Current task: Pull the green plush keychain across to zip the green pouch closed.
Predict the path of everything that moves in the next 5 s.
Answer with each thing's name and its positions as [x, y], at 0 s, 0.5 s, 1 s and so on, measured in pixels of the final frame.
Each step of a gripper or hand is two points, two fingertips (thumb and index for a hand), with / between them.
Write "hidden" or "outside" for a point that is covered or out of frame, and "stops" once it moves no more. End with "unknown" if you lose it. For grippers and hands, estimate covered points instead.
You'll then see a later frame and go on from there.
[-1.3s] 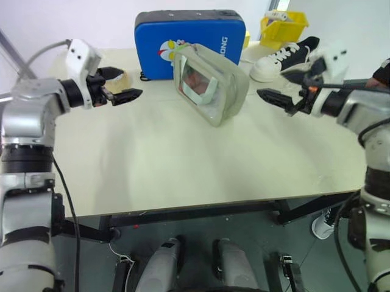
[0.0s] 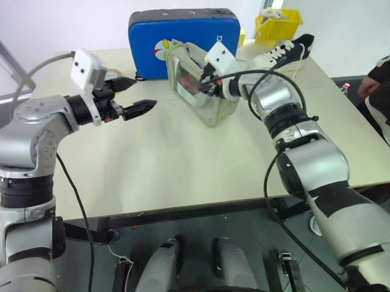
green pouch with clear window: [204, 84] [194, 100] [188, 111] [189, 110] [191, 112] stops
green plush keychain: [174, 49] [154, 75] [140, 96] [141, 96] [144, 98] [144, 99] [156, 68] [179, 85] [183, 87] stops
left gripper: [137, 81]/[157, 102] [128, 80]/[148, 100] [116, 83]/[136, 102] [106, 90]/[127, 106] [118, 92]/[138, 105] [135, 96]/[141, 102] [151, 64]/[154, 68] [155, 69]/[169, 83] [144, 104]/[154, 123] [153, 112]/[155, 114] [154, 113]/[156, 115]
right gripper: [200, 75]/[197, 87] [207, 90]/[204, 100] [213, 87]/[208, 105] [204, 79]/[201, 102] [202, 98]/[199, 107] [200, 102]/[197, 109] [200, 101]/[197, 108] [200, 101]/[197, 108] [200, 101]/[197, 108] [200, 101]/[197, 108] [188, 65]/[182, 100]
human hand: [365, 96]/[360, 97] [362, 96]/[356, 97] [363, 100]/[357, 101] [368, 112]/[363, 112] [374, 110]/[369, 111] [357, 98]/[352, 99] [347, 89]/[342, 88] [355, 96]/[349, 96] [364, 108]/[359, 108] [355, 102]/[349, 99] [347, 93]/[341, 91]

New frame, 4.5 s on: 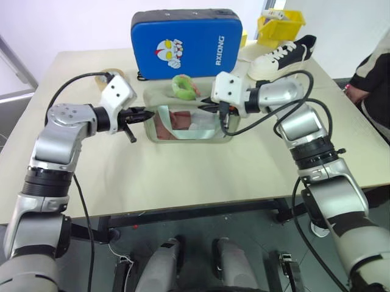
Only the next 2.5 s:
right gripper: [200, 101]/[197, 108] [188, 65]/[182, 100] [182, 89]/[180, 94] [201, 102]/[199, 106] [220, 116]/[218, 119] [244, 122]/[241, 130]
human hand: [355, 102]/[349, 99] [347, 93]/[341, 91] [358, 102]/[352, 102] [358, 102]/[352, 102] [358, 103]/[353, 103] [363, 106]/[357, 105]

